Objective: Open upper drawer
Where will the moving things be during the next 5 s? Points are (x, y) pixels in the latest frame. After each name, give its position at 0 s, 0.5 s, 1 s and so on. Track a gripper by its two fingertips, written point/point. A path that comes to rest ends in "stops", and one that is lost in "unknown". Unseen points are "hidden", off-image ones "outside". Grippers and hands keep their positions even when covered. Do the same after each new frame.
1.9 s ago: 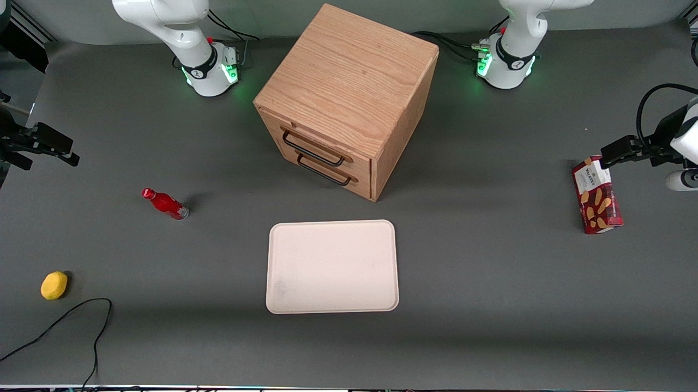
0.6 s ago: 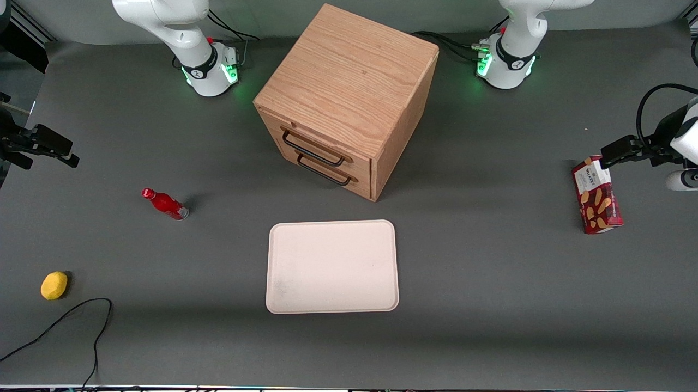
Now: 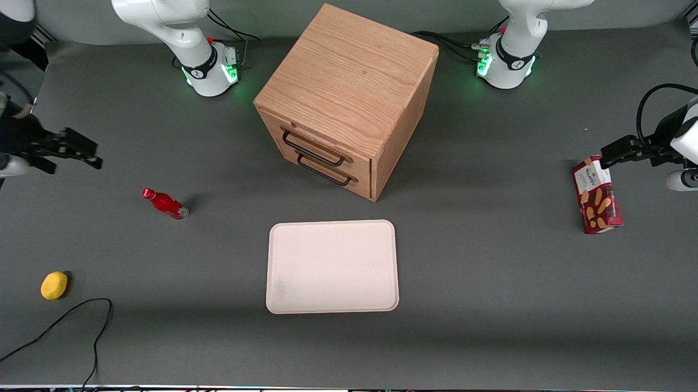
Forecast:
gripper: (57, 170)/(99, 166) (119, 178)/(161, 166) (183, 171)/(222, 152) (232, 162)/(267, 138) (264, 158)/(295, 133) (271, 157)/(300, 129) (275, 157)/(299, 126) (278, 159)/(300, 127) (286, 170)/(306, 140) (291, 173)/(310, 144) (292, 176)/(311, 147)

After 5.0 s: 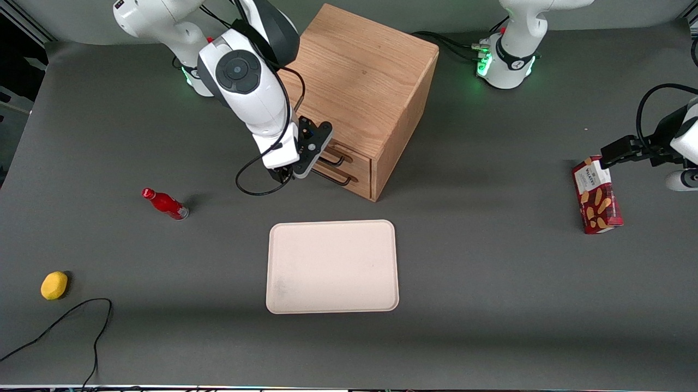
wooden upper drawer with black handle: (341, 110) (341, 110) (341, 110) (341, 110) (340, 112) (337, 117) (331, 125) (327, 133) (322, 140) (317, 147) (314, 152)
gripper: (292, 177)/(311, 148) (291, 177)/(310, 148) (289, 180)/(308, 151) (290, 183)/(309, 155) (290, 184)/(309, 156) (290, 191)/(309, 163) (282, 200)/(300, 172) (275, 209)/(294, 180) (268, 220)/(287, 190) (262, 229)/(281, 199) (258, 233)/(278, 203)

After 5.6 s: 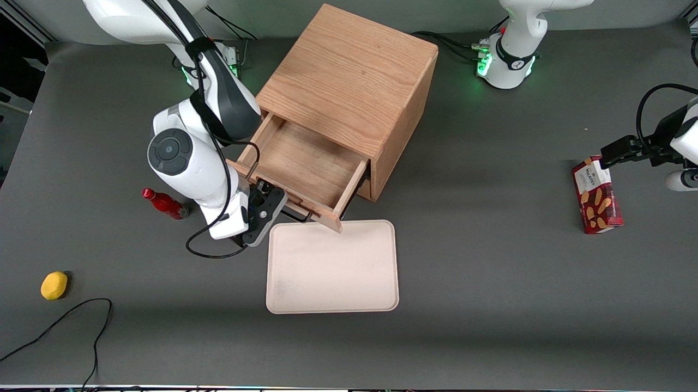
wooden upper drawer with black handle: (311, 157) (309, 160) (306, 165) (304, 167) (302, 170) (298, 177) (296, 180) (294, 184) stops
gripper: (255, 238)/(275, 207) (252, 243)/(272, 212) (249, 248)/(270, 218) (247, 248)/(269, 218) (244, 251)/(266, 221) (231, 257)/(255, 228) (232, 260)/(256, 231) (230, 265)/(254, 236) (227, 266)/(251, 238) (212, 258)/(238, 227) (179, 240)/(211, 208)

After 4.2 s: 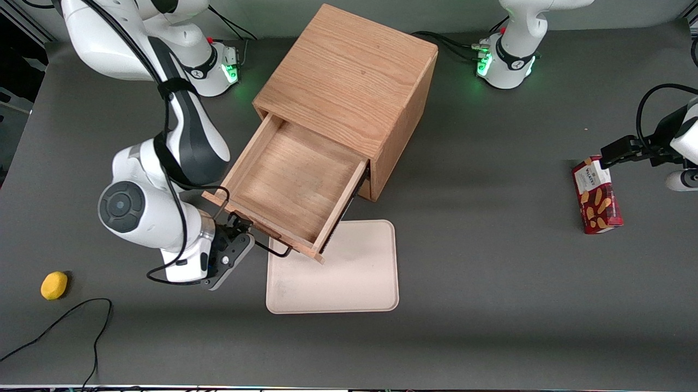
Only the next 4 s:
gripper: (223, 264)/(248, 235) (202, 252)/(230, 221) (153, 233)/(190, 201) (89, 209)/(135, 182) (49, 172)/(95, 163) (16, 161)/(58, 159) (29, 167)/(71, 165) stops

